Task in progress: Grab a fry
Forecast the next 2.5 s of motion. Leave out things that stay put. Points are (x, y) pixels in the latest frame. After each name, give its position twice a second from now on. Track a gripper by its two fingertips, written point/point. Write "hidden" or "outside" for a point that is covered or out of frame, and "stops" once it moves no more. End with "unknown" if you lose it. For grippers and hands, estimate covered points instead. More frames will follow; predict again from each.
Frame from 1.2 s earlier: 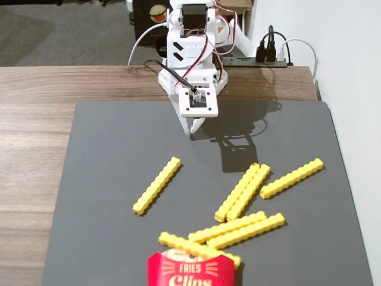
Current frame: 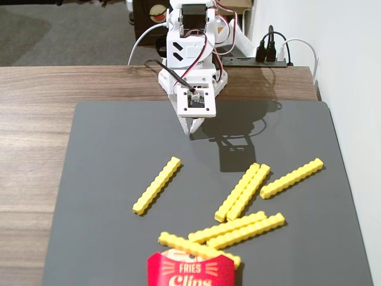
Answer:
yellow crinkle fry: (157, 185) (157, 185) (157, 185) (157, 185) (158, 176) (159, 167)
gripper: (189, 134)/(189, 134) (188, 129)/(188, 129) (175, 131)/(176, 131) (162, 161)/(180, 167) (164, 174)/(181, 179) (165, 166)/(170, 168)

